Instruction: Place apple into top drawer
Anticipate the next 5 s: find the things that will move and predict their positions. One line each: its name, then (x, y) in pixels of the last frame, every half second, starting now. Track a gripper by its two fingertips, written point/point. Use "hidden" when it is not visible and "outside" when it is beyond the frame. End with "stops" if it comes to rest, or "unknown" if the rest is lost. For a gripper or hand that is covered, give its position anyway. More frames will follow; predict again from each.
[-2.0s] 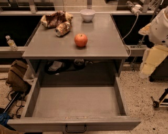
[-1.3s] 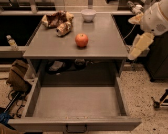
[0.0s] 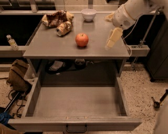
red apple: (81, 40) (81, 40) (81, 40) (81, 40) (81, 40) (81, 40) (81, 40) (81, 40) (81, 40) (80, 39) (79, 37)
robot gripper with yellow fingers: (105, 19)/(107, 48) (98, 20)/(100, 47) (90, 21)/(94, 46) (85, 22)/(89, 46) (83, 25)/(87, 47) (81, 25)/(85, 48) (79, 26)/(83, 48) (76, 27)/(81, 49) (75, 30)/(79, 49) (74, 33)/(77, 46) (73, 33)/(76, 44)

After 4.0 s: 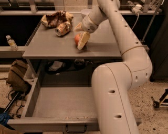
red apple: (81, 40) (80, 39) (79, 37) (79, 34) (78, 33) (79, 37) (83, 47) (88, 64) (89, 73) (87, 78) (84, 84)
robot gripper with yellow fingers: (75, 30)/(79, 49) (74, 33)/(77, 46) (73, 33)/(76, 44) (72, 29)/(76, 41) (70, 28)/(75, 41) (71, 31)/(76, 45) (76, 41)/(80, 56) (81, 58)/(85, 74) (81, 67)/(86, 83) (80, 72)/(84, 88) (78, 79)/(81, 94)

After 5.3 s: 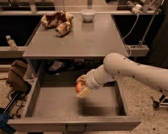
red apple: (82, 87) (81, 90) (80, 92) (79, 93) stops
robot gripper with yellow fingers: (77, 81)/(78, 97) (76, 83)/(76, 98) (75, 85)/(74, 100) (74, 87)/(73, 101) (74, 87)/(73, 101) (74, 86)/(73, 101) (75, 85)/(73, 102) (79, 77)/(76, 110) (81, 75)/(78, 109) (88, 70)/(82, 107) (111, 56)/(97, 98)

